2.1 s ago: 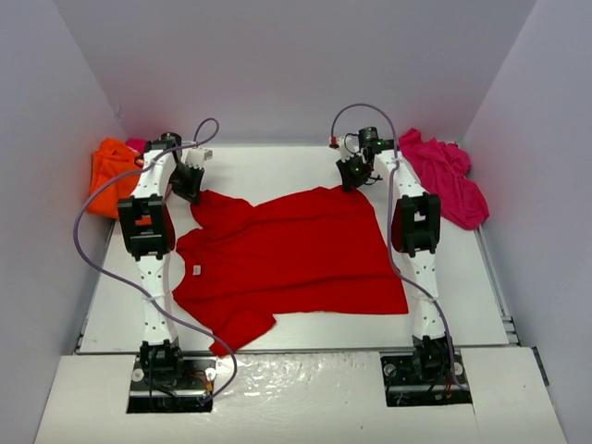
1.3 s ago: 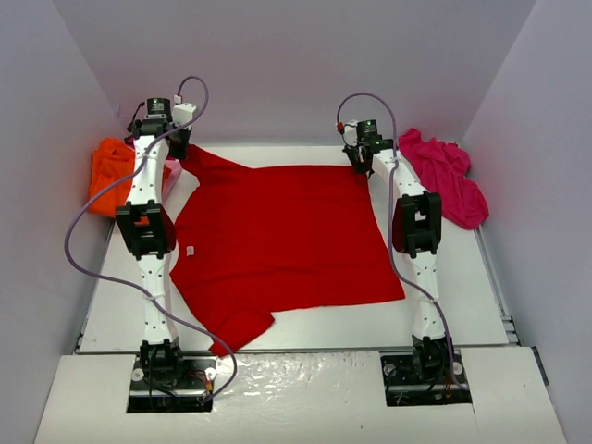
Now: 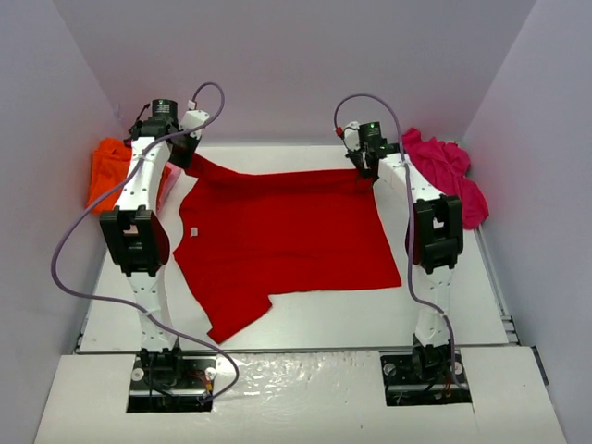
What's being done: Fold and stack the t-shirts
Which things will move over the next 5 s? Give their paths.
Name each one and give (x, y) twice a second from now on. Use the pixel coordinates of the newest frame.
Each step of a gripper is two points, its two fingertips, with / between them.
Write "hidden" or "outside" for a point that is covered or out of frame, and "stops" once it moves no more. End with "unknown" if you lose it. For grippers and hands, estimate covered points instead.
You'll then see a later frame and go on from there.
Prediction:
red t-shirt: (277, 237) (277, 248) stops
robot's left gripper: (189, 168)/(189, 168) (199, 206)/(201, 207) (179, 211)/(188, 218) (198, 196)/(198, 196) (219, 198)/(219, 198) (219, 205)/(219, 205) (220, 208)/(220, 208) (220, 209)/(220, 209) stops
robot's right gripper: (370, 174)/(370, 174) (363, 219)/(373, 206) (375, 212)/(387, 196) (365, 193)/(366, 193) (360, 206)/(368, 197) (363, 213)/(366, 209) (365, 211)/(365, 211) (362, 215)/(370, 206) (366, 210)/(366, 210) (363, 214)/(368, 208) (363, 214)/(370, 205)

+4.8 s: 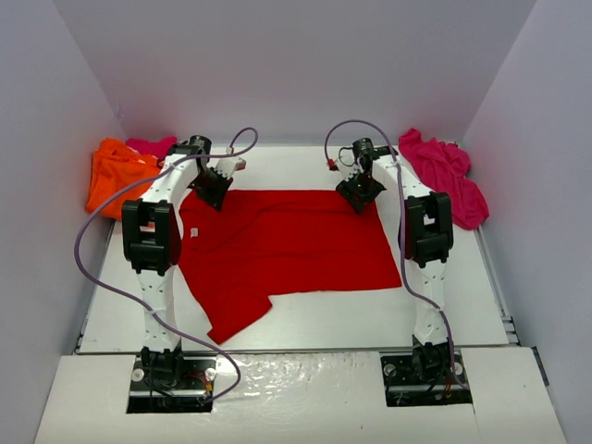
robot's left gripper: (221, 212)/(221, 212) (221, 214)/(221, 214) (220, 218)/(220, 218) (219, 222)/(219, 222) (218, 224)/(218, 224) (218, 224)/(218, 224) (217, 223)/(217, 223) (216, 226)/(216, 226) (215, 229)/(215, 229) (214, 230)/(214, 230) (213, 233)/(213, 233)
robot's right gripper: (361, 215)/(370, 204) (365, 211)/(368, 209) (366, 211)/(367, 209) (366, 210)/(366, 209) (367, 206)/(368, 205) (366, 202)/(368, 199) (372, 242)/(374, 237) (363, 188)/(363, 188) (360, 203)/(360, 203) (364, 221)/(364, 221) (360, 221)/(360, 221)

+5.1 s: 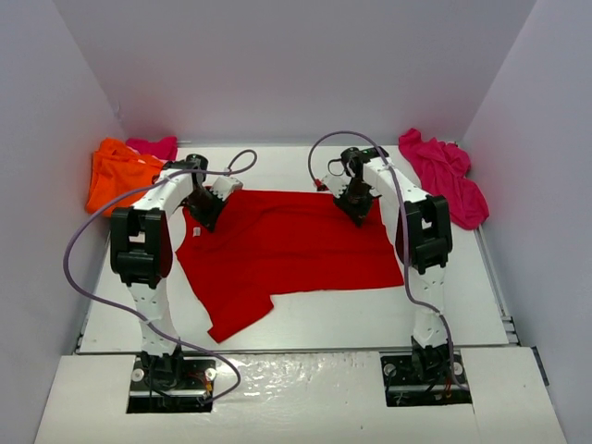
red t-shirt: (278, 250) (278, 250) (278, 250) (278, 250) (277, 233) (276, 219) stops
robot's left gripper: (213, 233)/(213, 233) (206, 243)/(206, 243) (206, 286)/(206, 286) (210, 276)/(210, 276) (209, 252)/(209, 252) (210, 239)/(210, 239) (201, 230)/(202, 231) (203, 287)/(203, 287) (213, 292)/(213, 292) (223, 293)/(223, 293) (225, 292)/(225, 292)
robot's right gripper: (361, 228)/(361, 228) (368, 245)/(372, 235) (371, 262)/(371, 261) (352, 253)/(352, 252) (349, 231)/(349, 231) (348, 226)/(352, 221) (359, 226)/(366, 215) (367, 259)/(373, 249) (369, 261)/(376, 251) (371, 257)/(377, 246) (376, 266)/(382, 254)

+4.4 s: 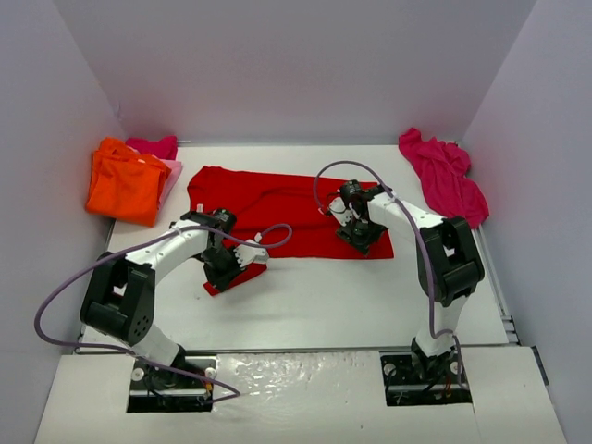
robot's left gripper: (222, 293)/(222, 293) (224, 293)/(224, 293) (224, 295)/(224, 295) (225, 295)/(225, 295) (224, 294)/(224, 294) (223, 294)/(223, 294) (215, 285)/(215, 285) (212, 300)/(214, 304) (211, 292)/(214, 299) (212, 281)/(216, 292) (212, 285)/(214, 291)
robot's right gripper: (371, 257)/(377, 246) (373, 260)/(380, 248) (382, 273)/(388, 262) (383, 272)/(389, 260) (383, 263)/(389, 251) (389, 261)/(389, 261) (390, 258)/(390, 258) (392, 264)/(397, 255) stops

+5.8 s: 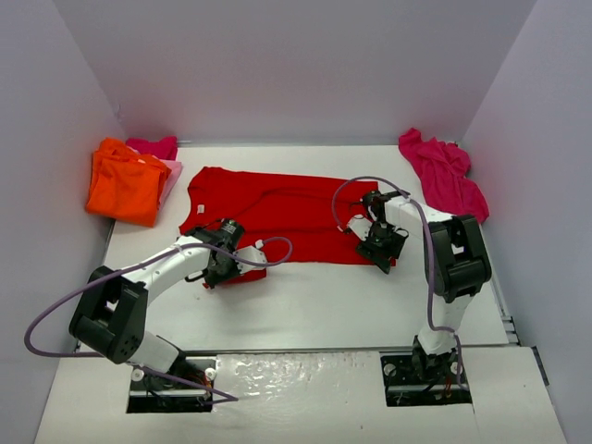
red t-shirt: (278, 222) (279, 223) (281, 226) (282, 225) (282, 218) (282, 213) stops
robot's left gripper: (212, 285)/(212, 285) (211, 286)/(211, 286) (202, 283)/(202, 283) (204, 265)/(204, 265) (203, 227)/(203, 227) (210, 198)/(210, 198) (204, 188)/(215, 203) (201, 168)/(215, 184) (247, 205)/(247, 205) (247, 224)/(247, 224) (253, 230)/(253, 230)
robot's right gripper: (391, 276)/(397, 263) (394, 276)/(394, 276) (403, 266)/(403, 266) (399, 251)/(399, 251) (393, 236)/(393, 236) (387, 224)/(387, 224) (384, 221)/(392, 209) (396, 193)/(404, 185) (396, 196)/(399, 192) (397, 203)/(400, 199) (397, 207)/(400, 203)

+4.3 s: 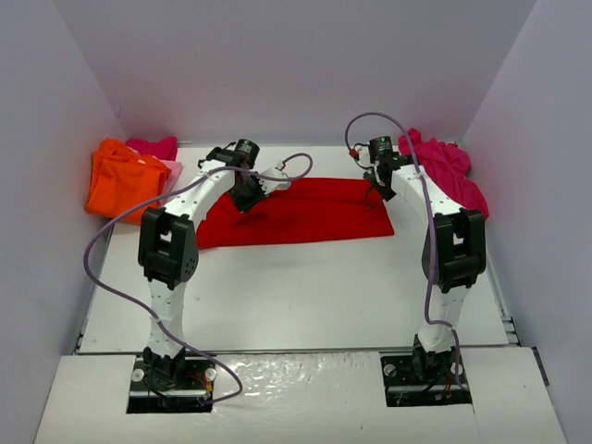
robot's left gripper: (247, 214)/(247, 214) (248, 228)/(248, 228) (253, 225)/(253, 225) (248, 197)/(248, 197) (245, 170)/(245, 171) (228, 196)/(229, 197) (240, 216)/(241, 217) (245, 207)/(245, 207) (229, 183)/(229, 183) (226, 159)/(226, 160) (227, 181)/(227, 181)
robot's right gripper: (396, 197)/(400, 194) (397, 205)/(400, 201) (398, 209)/(401, 205) (400, 213)/(404, 209) (400, 213)/(404, 209) (401, 211)/(405, 206) (399, 212)/(403, 208) (399, 212)/(403, 208) (398, 216)/(402, 211) (398, 213)/(399, 212) (378, 183)/(378, 183)

